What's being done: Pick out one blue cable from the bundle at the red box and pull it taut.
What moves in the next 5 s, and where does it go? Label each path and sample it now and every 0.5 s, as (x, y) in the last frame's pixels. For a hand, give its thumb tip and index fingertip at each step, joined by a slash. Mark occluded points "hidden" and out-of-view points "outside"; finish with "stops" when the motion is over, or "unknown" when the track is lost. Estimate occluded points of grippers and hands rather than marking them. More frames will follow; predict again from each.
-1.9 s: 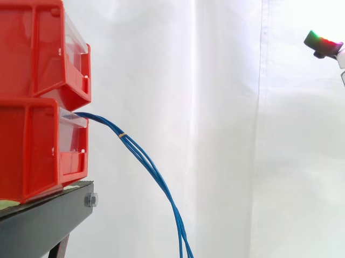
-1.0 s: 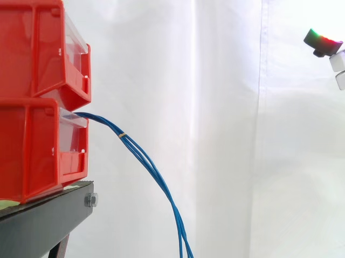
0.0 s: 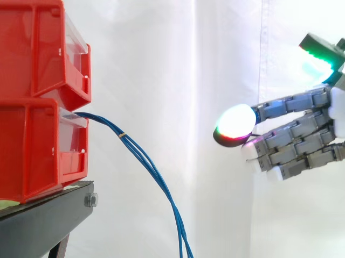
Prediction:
five-fingered robot hand: (296, 62)/(219, 126) (243, 125)/(179, 182) (219, 122)/(143, 186) (213, 160)/(129, 207) (183, 153)/(104, 213) (174, 145)/(101, 206) (172, 140)/(104, 196) (170, 134)/(107, 186) (168, 136)/(111, 182) (166, 138)/(114, 178) (165, 133)/(114, 171)

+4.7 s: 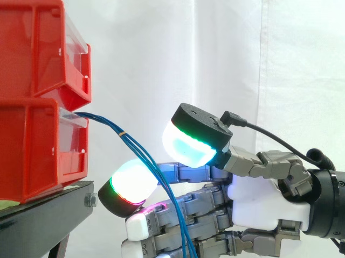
blue cable: (155, 166) (159, 163) (162, 162) (159, 163) (154, 166) (155, 165) (156, 164) (158, 162) (161, 161) (169, 157) (175, 155)
blue cable: (153, 169) (157, 166) (160, 165) (157, 167) (152, 169) (153, 169) (154, 167) (156, 166) (158, 164) (167, 161) (173, 158)
blue cable: (154, 167) (158, 165) (161, 163) (158, 165) (153, 168) (154, 167) (155, 166) (157, 164) (160, 162) (168, 159) (174, 157)
small tan cable tie: (122, 134) (123, 131) (124, 130) (124, 132) (123, 134) (123, 134) (123, 132) (124, 130) (128, 129) (134, 128) (141, 128)
five-fingered robot hand: (165, 139)/(115, 177) (165, 128)/(112, 167) (166, 121)/(111, 161) (163, 124)/(107, 167) (152, 128)/(97, 173) (148, 123)/(94, 167) (144, 117)/(91, 157) (140, 114)/(89, 149) (139, 124)/(93, 146) (142, 121)/(101, 144) (147, 119)/(111, 143)

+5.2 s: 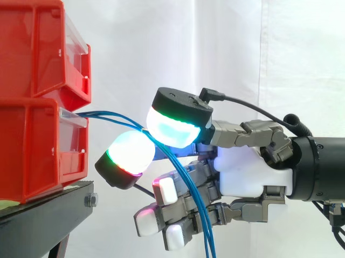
blue cable: (172, 156) (167, 160) (171, 160) (174, 159) (172, 162) (175, 161) (176, 162) (178, 162) (179, 163) (176, 164) (173, 165)
blue cable: (171, 159) (165, 162) (169, 163) (172, 161) (171, 165) (173, 164) (175, 164) (177, 164) (177, 165) (174, 166) (171, 167)
blue cable: (172, 158) (167, 161) (170, 161) (174, 160) (172, 164) (174, 163) (176, 163) (178, 163) (178, 164) (175, 165) (172, 166)
small tan cable tie: (144, 130) (149, 137) (151, 142) (153, 140) (157, 147) (160, 148) (162, 150) (165, 152) (167, 155) (169, 160) (171, 164)
five-fingered robot hand: (148, 124)/(114, 144) (158, 148)/(120, 151) (156, 119)/(122, 157) (152, 131)/(122, 149) (161, 144)/(124, 160) (150, 126)/(122, 157) (149, 126)/(124, 156) (147, 127)/(125, 154) (146, 127)/(127, 153) (147, 123)/(128, 157) (149, 122)/(129, 164)

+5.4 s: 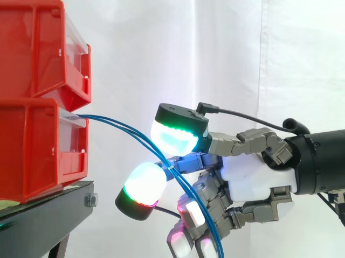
blue cable: (170, 166) (172, 166) (181, 159) (186, 158) (190, 154) (191, 154) (193, 155) (194, 156) (192, 154) (194, 159) (194, 160)
blue cable: (168, 168) (170, 168) (180, 161) (185, 160) (188, 156) (189, 156) (191, 157) (192, 159) (190, 156) (192, 160) (193, 160)
blue cable: (169, 167) (171, 167) (180, 160) (185, 159) (189, 155) (190, 155) (192, 156) (193, 157) (191, 155) (191, 158) (191, 159)
small tan cable tie: (171, 168) (173, 168) (182, 161) (189, 162) (196, 160) (199, 160) (200, 162) (201, 163) (203, 164) (212, 171) (215, 174)
five-fingered robot hand: (152, 135)/(132, 175) (155, 141)/(135, 170) (163, 138)/(142, 158) (172, 143)/(147, 156) (182, 146)/(149, 154) (183, 147)/(149, 154) (181, 149)/(148, 155) (179, 150)/(147, 155) (164, 116)/(146, 158) (166, 135)/(150, 156) (169, 139)/(149, 156)

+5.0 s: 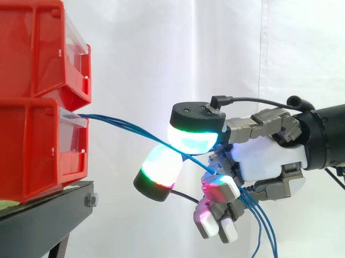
blue cable: (194, 160) (196, 151) (198, 150) (202, 146) (204, 144) (206, 141) (208, 137) (205, 138) (198, 141) (193, 146) (196, 151)
blue cable: (193, 160) (192, 159) (194, 161) (194, 164) (194, 166) (194, 168) (194, 170) (191, 170) (187, 168) (186, 165) (195, 158)
blue cable: (191, 159) (190, 157) (191, 160) (192, 163) (192, 165) (191, 167) (190, 169) (180, 167) (165, 163) (154, 160) (159, 160)
small tan cable tie: (215, 174) (220, 171) (224, 170) (228, 168) (230, 168) (230, 170) (230, 171) (218, 191) (198, 224) (184, 249) (187, 247)
five-fingered robot hand: (169, 139)/(149, 156) (180, 142)/(151, 146) (184, 145)/(154, 145) (190, 148)/(158, 135) (192, 150)/(160, 132) (193, 152)/(164, 130) (194, 154)/(168, 127) (194, 157)/(165, 127) (193, 160)/(158, 129) (192, 159)/(152, 133) (187, 143)/(149, 141)

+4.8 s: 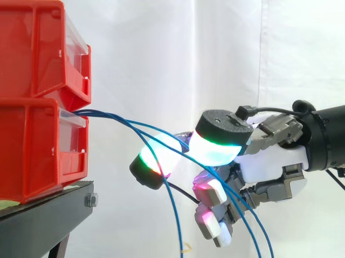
blue cable: (194, 152) (199, 149) (198, 147) (199, 148) (195, 150) (194, 151) (193, 152) (193, 152) (193, 151) (193, 152) (196, 162)
blue cable: (193, 160) (198, 156) (155, 175) (141, 174) stops
small tan cable tie: (187, 248) (188, 246) (183, 249) (170, 257) (170, 257) (170, 257) hidden hidden hidden hidden hidden
five-fingered robot hand: (191, 148)/(150, 140) (181, 135)/(148, 143) (178, 127)/(150, 139) (178, 121)/(151, 140) (169, 113)/(150, 141) (167, 118)/(152, 144) (170, 125)/(153, 153) (171, 128)/(154, 157) (171, 129)/(154, 158) (171, 129)/(154, 158) (175, 142)/(154, 159)

